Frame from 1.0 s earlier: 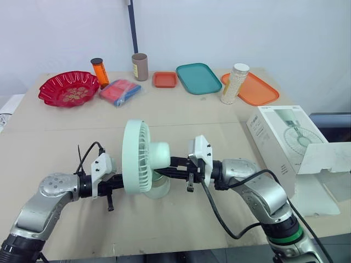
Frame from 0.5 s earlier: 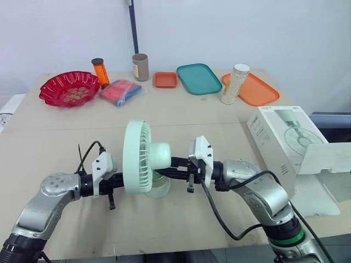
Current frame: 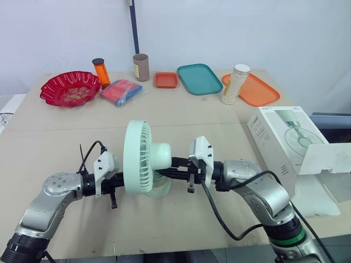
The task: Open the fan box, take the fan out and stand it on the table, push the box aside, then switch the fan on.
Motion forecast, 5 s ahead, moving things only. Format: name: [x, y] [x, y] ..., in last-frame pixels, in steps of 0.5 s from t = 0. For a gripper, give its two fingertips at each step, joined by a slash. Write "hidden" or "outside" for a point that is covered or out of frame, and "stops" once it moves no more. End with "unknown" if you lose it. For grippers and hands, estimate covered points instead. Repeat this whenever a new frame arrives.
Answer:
mint green desk fan: [147, 159] [147, 159] [148, 160] [148, 160] [148, 159] [148, 159] [148, 159] [148, 159] [152, 157] [156, 155] [168, 148]
left gripper: [146, 176]/[146, 173] [147, 176]/[146, 173] [147, 176]/[146, 174] [148, 176]/[147, 174] [148, 176]/[148, 174] [149, 176]/[148, 174] [149, 176]/[148, 174] [146, 177]/[146, 174] [132, 181]/[131, 179] [117, 185]/[116, 183] [122, 183]/[121, 182]
right gripper: [155, 170]/[156, 162] [156, 171]/[157, 162] [156, 171]/[157, 162] [156, 172]/[157, 162] [156, 171]/[157, 162] [156, 171]/[157, 162] [156, 171]/[157, 162] [156, 170]/[157, 161] [159, 168]/[161, 159] [163, 165]/[165, 157] [173, 159]/[175, 150]

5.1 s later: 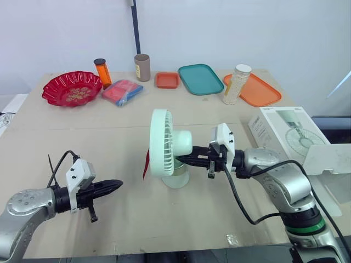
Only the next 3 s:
left gripper: [123, 183]/[122, 181] [123, 184]/[122, 182] [124, 182]/[123, 180] [126, 183]/[125, 181] [127, 184]/[126, 182] [128, 184]/[126, 182] [130, 185]/[128, 181]
right gripper: [175, 158]/[177, 149] [175, 156]/[177, 147] [173, 153]/[175, 144] [172, 155]/[174, 143] [171, 165]/[177, 142] [175, 168]/[181, 143] [188, 174]/[196, 149]

